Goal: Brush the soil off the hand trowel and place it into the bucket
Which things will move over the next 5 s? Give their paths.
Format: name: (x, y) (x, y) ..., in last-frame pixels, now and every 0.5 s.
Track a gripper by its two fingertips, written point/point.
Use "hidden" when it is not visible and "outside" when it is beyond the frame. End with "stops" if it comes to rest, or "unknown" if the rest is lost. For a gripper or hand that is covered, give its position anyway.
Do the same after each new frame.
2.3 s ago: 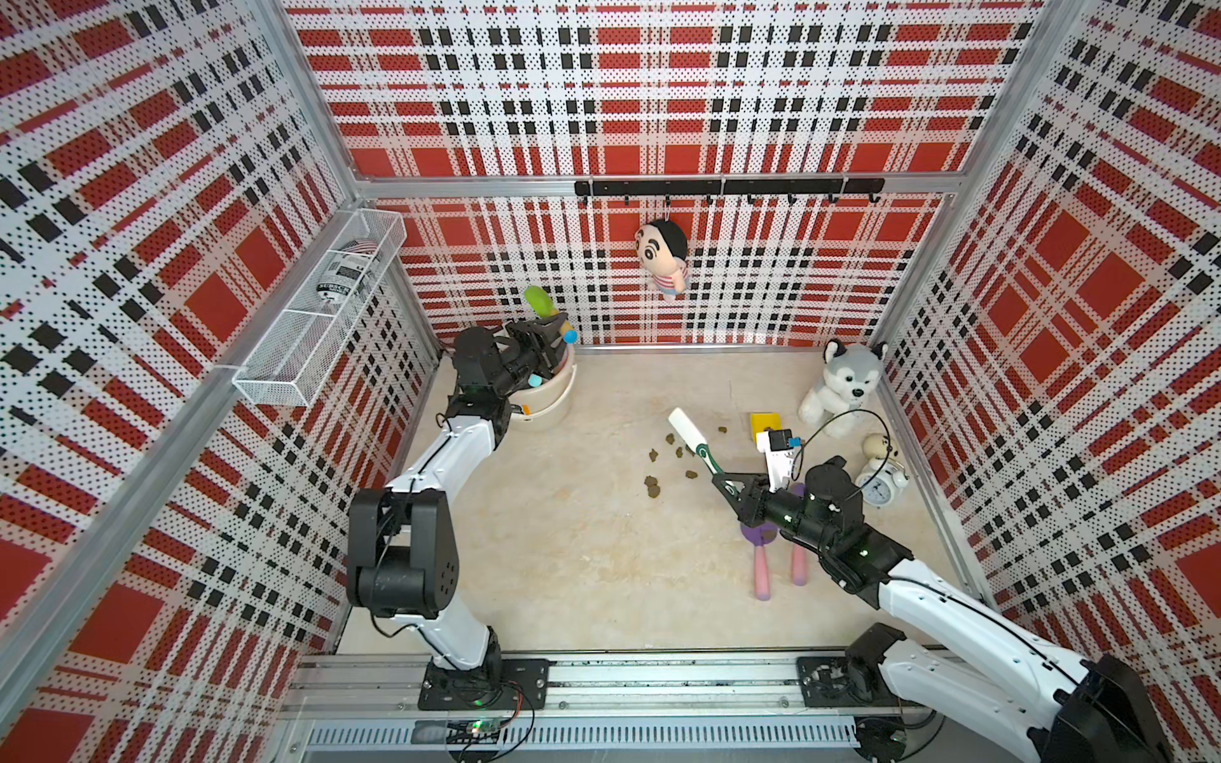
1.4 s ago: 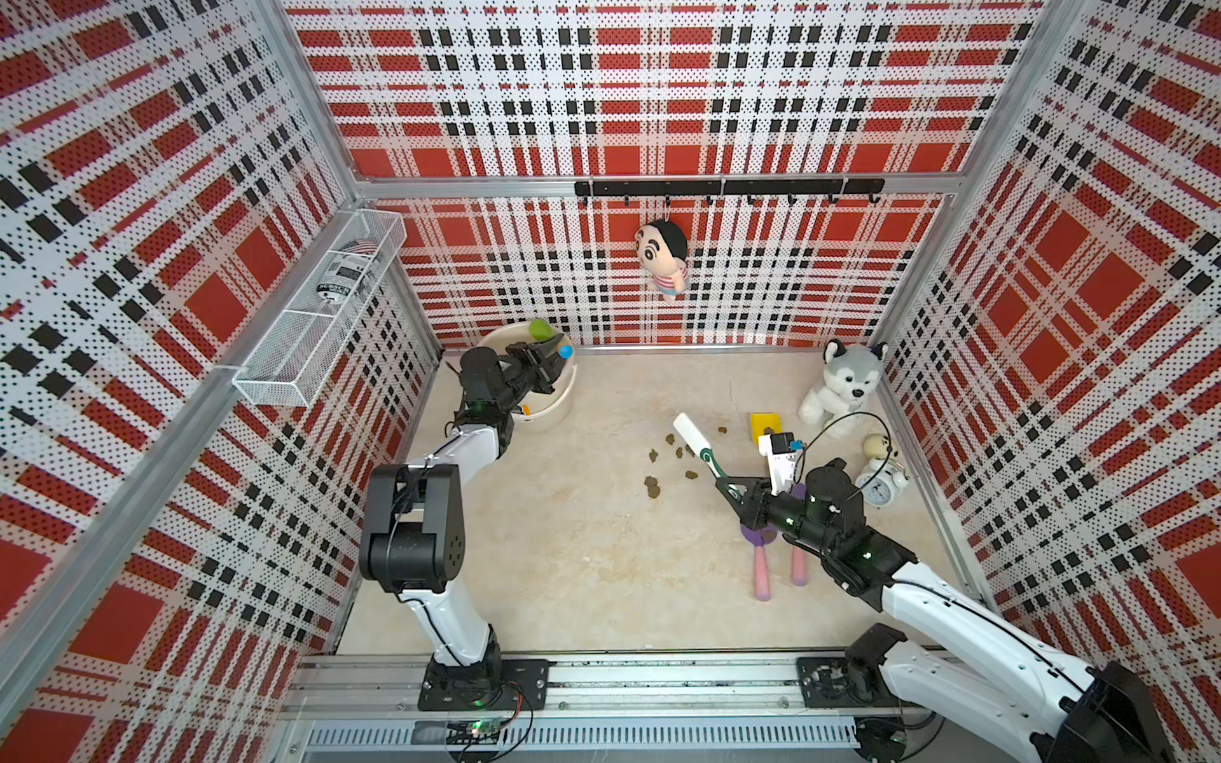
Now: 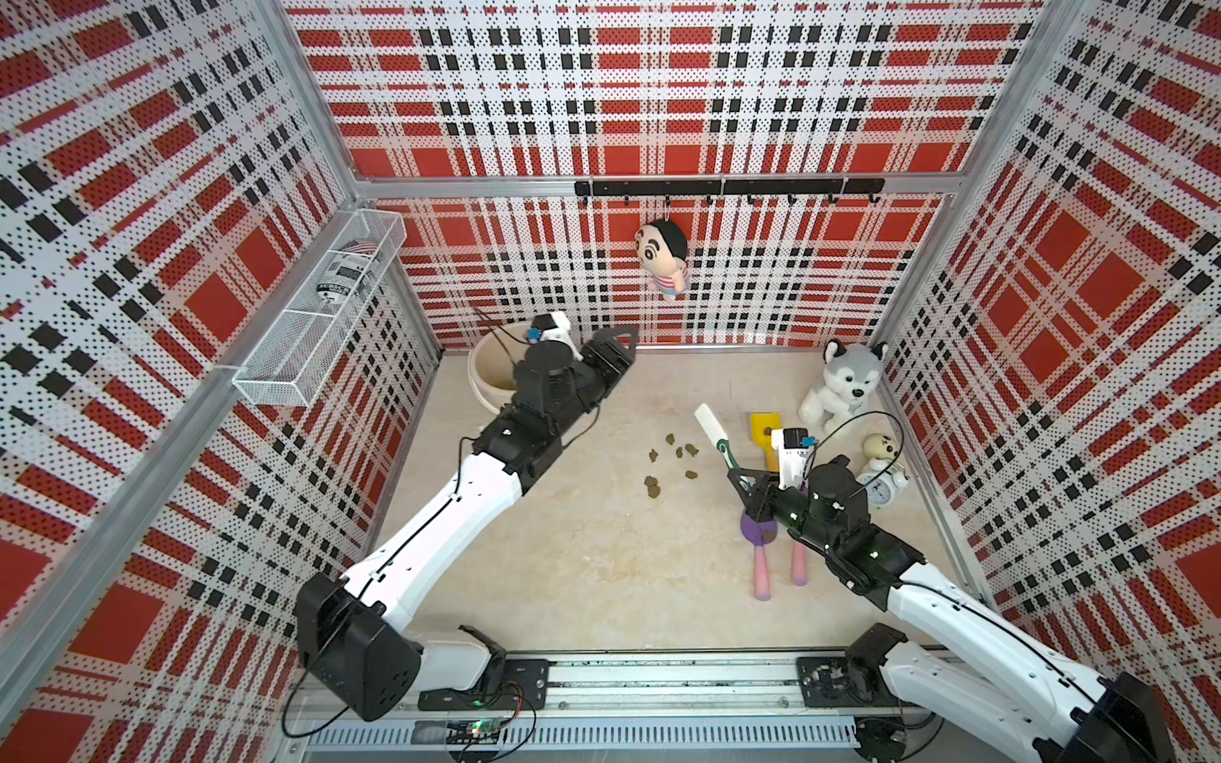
yellow trowel: (767, 441) (767, 441) (767, 441) (767, 441) (767, 441) (767, 441) (764, 438) (745, 425) (720, 416) (693, 432) (667, 447)
white and green brush: (723, 444) (816, 437) (853, 446) (852, 446) (851, 446) (851, 446) (850, 446) (837, 445) (793, 444) (746, 457) (699, 471)
robot's left gripper: (617, 352)/(633, 329) (724, 442)/(755, 431) (778, 462)/(810, 457) (765, 468)/(795, 466) (759, 473)/(780, 473) (757, 474)/(770, 475) (756, 472)/(768, 473) (722, 455)/(734, 456) (682, 457)/(695, 459) (632, 473)/(645, 476) (632, 485)/(645, 489)
robot's right gripper: (732, 472)/(736, 472) (810, 458)/(814, 461) (843, 470)/(848, 473) (841, 472)/(847, 476) (841, 472)/(847, 475) (841, 472)/(846, 475) (840, 472)/(845, 476) (837, 472)/(842, 476) (791, 474)/(796, 474) (728, 493)/(729, 492) (701, 501)/(703, 500)

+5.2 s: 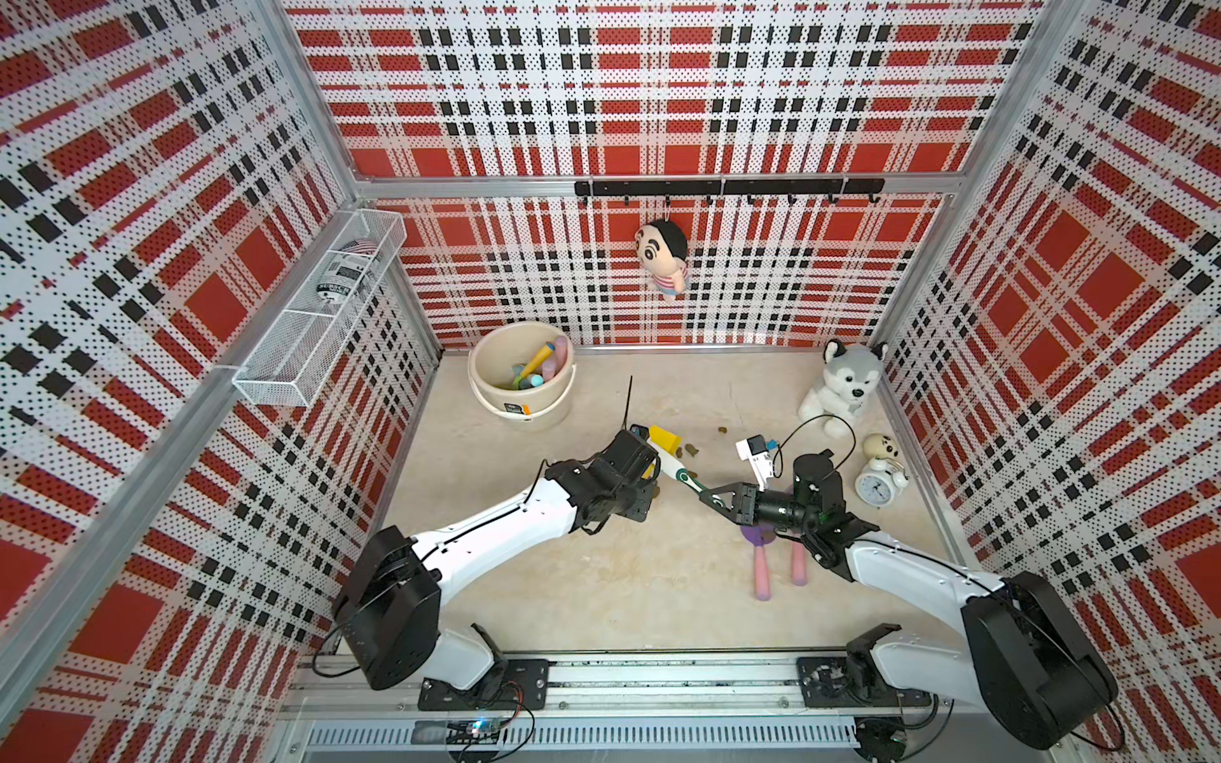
yellow trowel: (658, 452) (657, 451) (656, 450) (655, 449) (653, 444) (650, 445) (650, 446) (646, 422) (637, 435) (632, 446) (630, 451)
white and green brush: (683, 475) (685, 473) (686, 470) (688, 468) (681, 464) (682, 462) (700, 450) (712, 448) (668, 479) (660, 490) (659, 492)
robot's left gripper: (630, 491)/(643, 495) (629, 490)/(642, 494) (628, 489)/(641, 493) (627, 488)/(639, 492) (625, 486)/(637, 490) (622, 487)/(635, 491) (622, 487)/(635, 491) (618, 469)/(632, 472) (609, 479)/(623, 481) stops
robot's right gripper: (700, 497)/(702, 497) (709, 487)/(711, 486) (708, 486)/(710, 486) (706, 492)/(708, 492) (704, 486)/(707, 485) (695, 492)/(698, 491) (716, 477)/(718, 477) (742, 470)/(747, 468) (684, 501)/(688, 495) (682, 505)/(683, 500) (696, 490)/(697, 486)

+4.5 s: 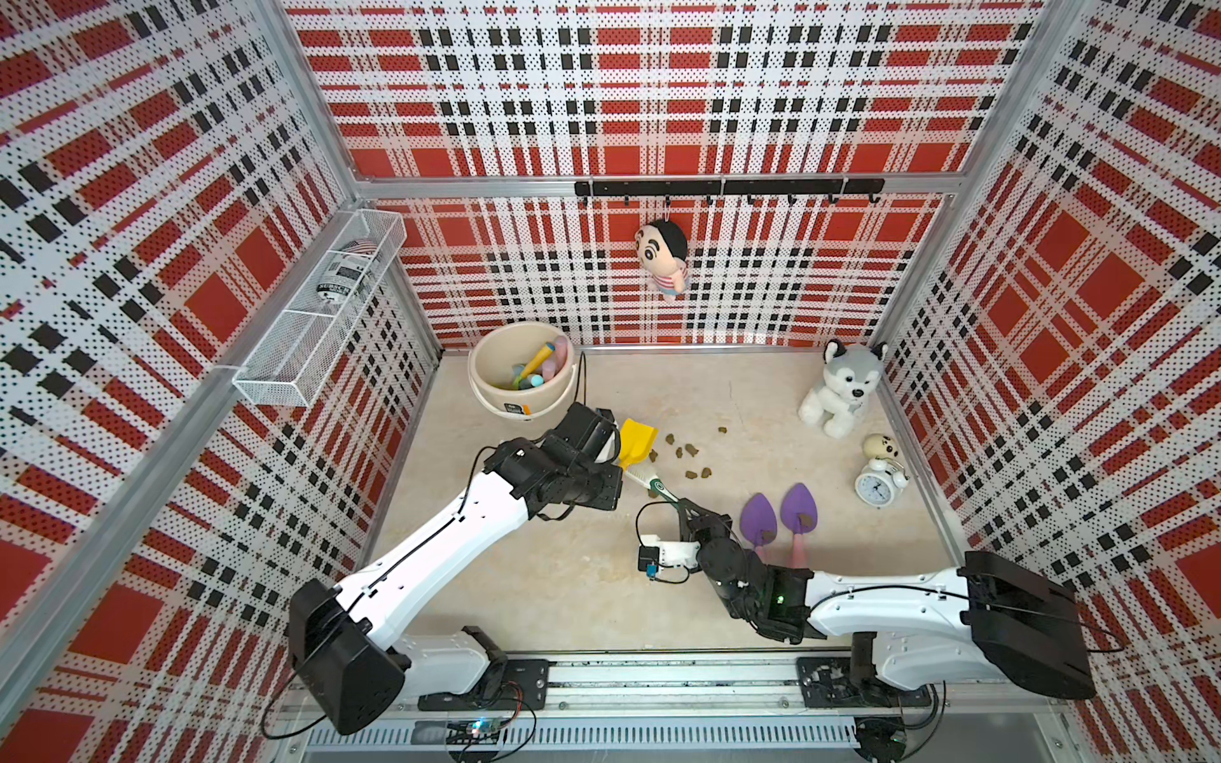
yellow trowel: (632, 446) (630, 451) (629, 455) (629, 456) (631, 454) (630, 451) (630, 442) (587, 389) (543, 341) (527, 349) (518, 364)
white and green brush: (660, 490) (659, 492) (659, 495) (666, 488) (682, 460) (683, 440) (667, 453) (697, 440) (722, 428) (729, 429) (733, 432)
robot's left gripper: (605, 489)/(619, 491) (607, 487)/(620, 489) (602, 499)/(615, 501) (605, 500)/(618, 502) (604, 500)/(617, 503) (605, 488)/(618, 491) (607, 481)/(619, 483) (587, 459)/(600, 459) (553, 379)/(558, 370) (546, 363)/(544, 353) (535, 391)/(531, 375)
robot's right gripper: (682, 505)/(683, 500) (696, 490)/(697, 486) (701, 497)/(703, 492) (672, 510)/(672, 505) (705, 488)/(707, 483) (692, 468)/(697, 464) (677, 485)/(680, 484) (726, 453)/(729, 453) (731, 459)/(734, 459) (740, 465)/(742, 465) (741, 465)/(744, 465)

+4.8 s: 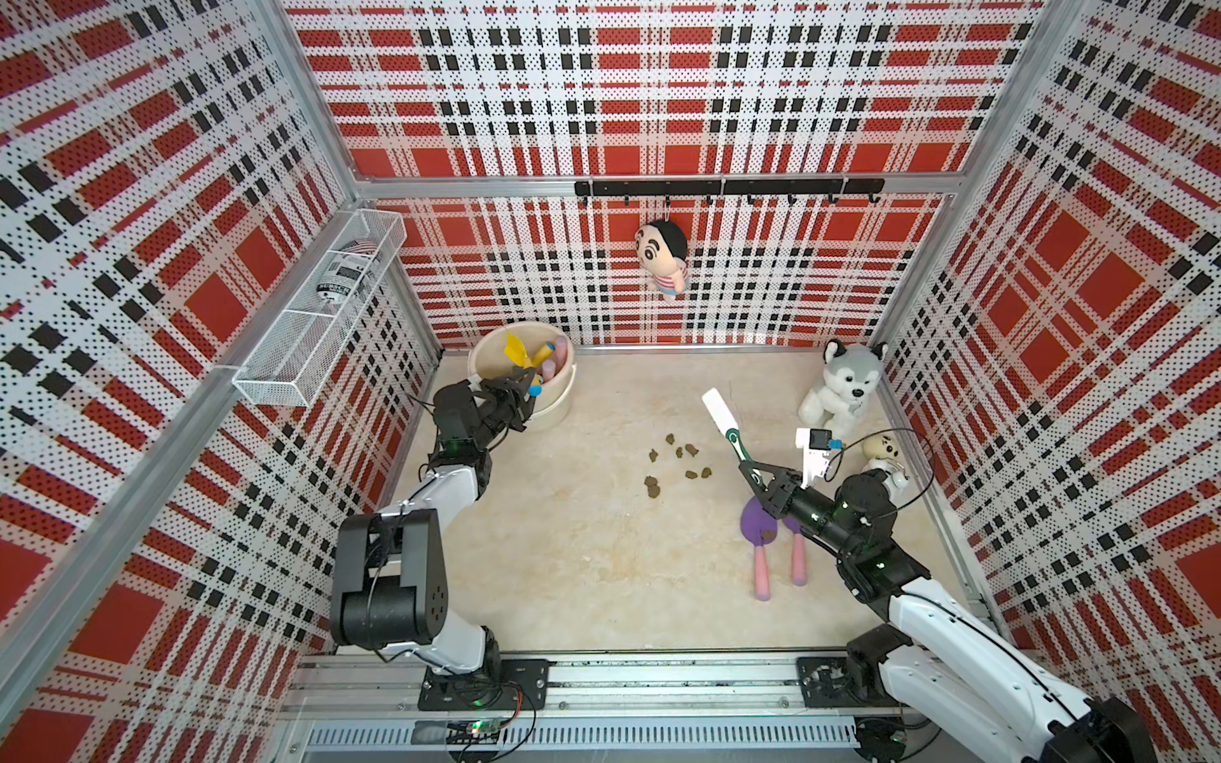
purple trowel with pink handle: (759, 540) (759, 540) (759, 540) (759, 540) (759, 540) (759, 540) (760, 540) (757, 536) (719, 513) (662, 482) (639, 477)
white and green brush: (733, 431) (733, 432) (748, 432) (776, 429) (810, 431) (813, 435) (813, 437) (813, 437) (799, 436) (762, 440) (721, 452)
robot's left gripper: (537, 380)/(533, 370) (535, 392)/(526, 355) (539, 369)/(560, 337) (698, 490)/(744, 484) (755, 558)/(804, 569) (750, 566)/(791, 579) (749, 573)/(773, 582) (745, 573)/(759, 578) (709, 561)/(722, 565) (615, 509)/(628, 510) (593, 499)/(606, 499)
robot's right gripper: (741, 465)/(744, 465) (741, 466)/(744, 465) (743, 466)/(746, 466) (777, 453)/(782, 455) (810, 457)/(814, 460) (811, 459)/(816, 462) (811, 462)/(815, 465) (811, 463)/(816, 465) (808, 463)/(812, 465) (759, 469)/(762, 468) (684, 506)/(685, 504)

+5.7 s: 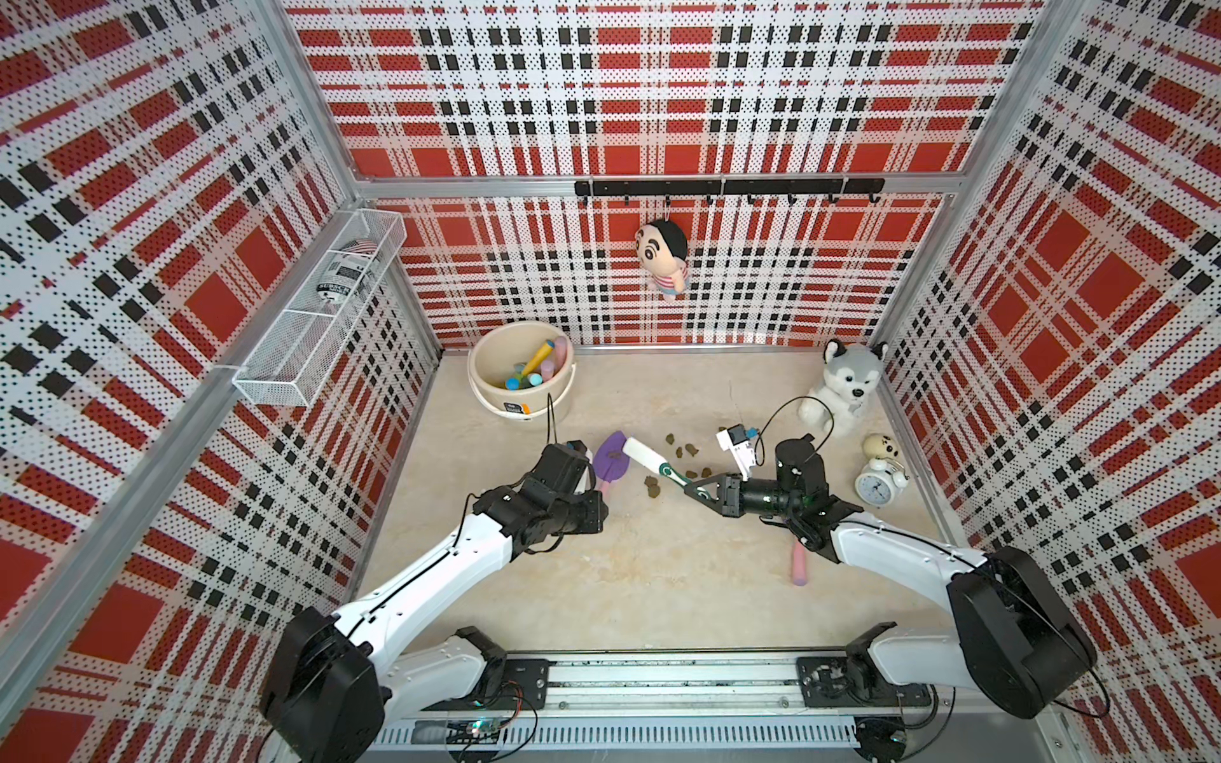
purple trowel with pink handle: (607, 469) (620, 486) (626, 483) (630, 480) (630, 479) (628, 459) (625, 472) stops
white and green brush: (664, 469) (662, 467) (675, 466) (685, 464) (689, 459) (710, 450) (679, 484) (655, 508) (678, 473) (662, 492) (662, 493)
robot's right gripper: (686, 490)/(688, 489) (687, 493)/(689, 492) (681, 506)/(683, 506) (698, 491)/(700, 491) (691, 502)/(692, 503) (721, 480)/(725, 478) (681, 526)/(684, 520) (677, 522)/(677, 518) (702, 491)/(703, 487) (674, 524)/(673, 520) (678, 513)/(678, 509)

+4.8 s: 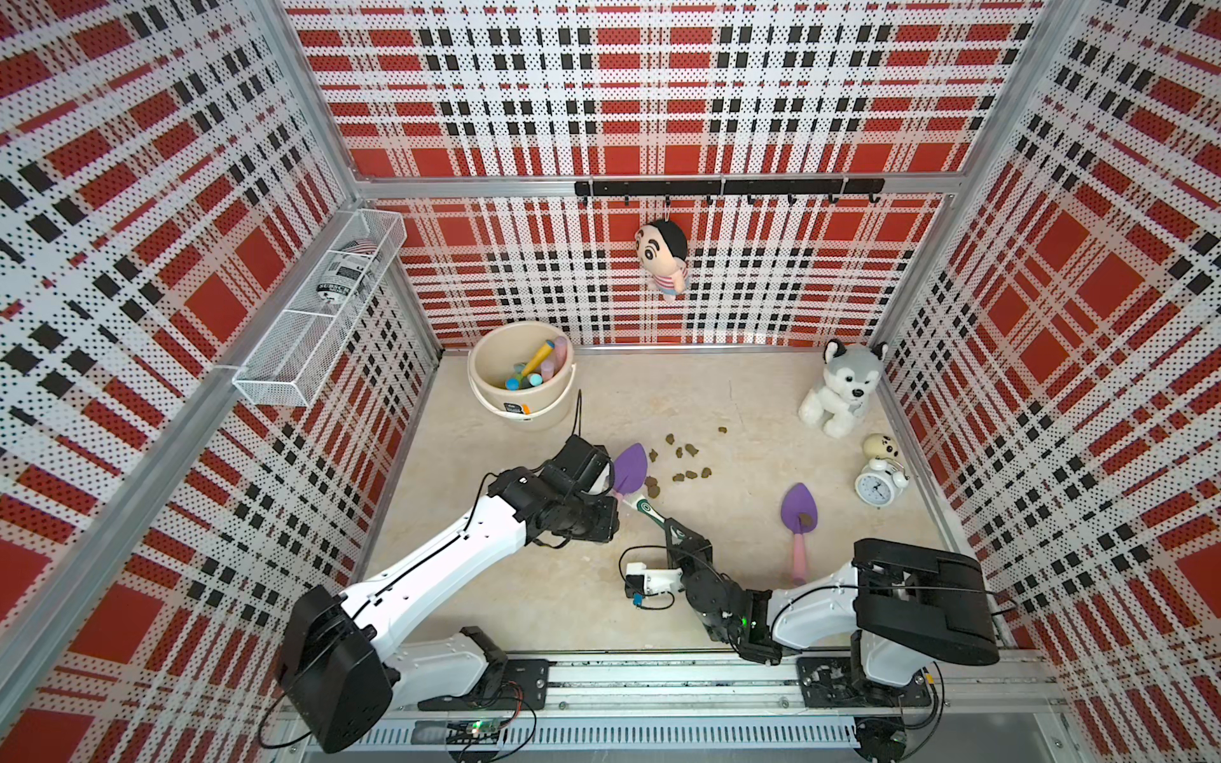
purple trowel with pink handle: (622, 479) (620, 481) (621, 471) (624, 461) (617, 445) (582, 362) (538, 313) (531, 329) hidden hidden (494, 376)
white and green brush: (649, 509) (681, 469) (668, 458) (648, 471) (685, 439) (709, 433) (715, 444) (719, 446) (721, 446) (724, 445) (768, 435)
robot's left gripper: (605, 526)/(618, 527) (603, 528)/(616, 529) (605, 514)/(618, 515) (607, 506)/(620, 507) (603, 503)/(615, 503) (602, 416)/(614, 412) (561, 339)/(563, 329) (563, 350)/(558, 340) (544, 355)/(531, 330) (529, 345)/(526, 319) (666, 410)/(690, 397)
robot's right gripper: (670, 524)/(669, 520) (701, 496)/(703, 492) (687, 488)/(692, 483) (671, 497)/(674, 494) (697, 469)/(700, 468) (722, 463)/(725, 463) (727, 474)/(730, 474) (729, 476)/(731, 476) (730, 479)/(734, 478) (732, 477)/(735, 477) (766, 454)/(770, 456)

